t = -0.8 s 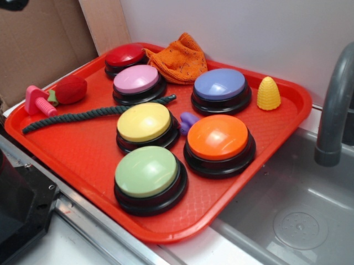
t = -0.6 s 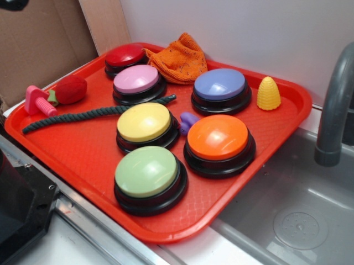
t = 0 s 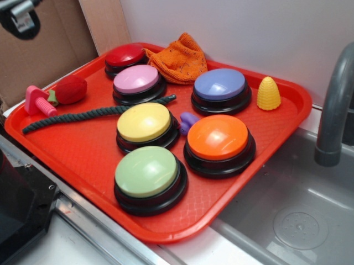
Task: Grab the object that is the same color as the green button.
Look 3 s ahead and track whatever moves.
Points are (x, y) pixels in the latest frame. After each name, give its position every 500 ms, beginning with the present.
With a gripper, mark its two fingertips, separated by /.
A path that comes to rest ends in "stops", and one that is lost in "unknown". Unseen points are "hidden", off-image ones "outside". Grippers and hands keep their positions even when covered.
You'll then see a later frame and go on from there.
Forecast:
robot's right gripper: (15, 21)/(36, 34) (57, 49)/(60, 67) (79, 73)/(76, 99) (92, 100)/(89, 126) (96, 114)/(92, 135) (95, 118)/(94, 128) (93, 107)/(93, 115)

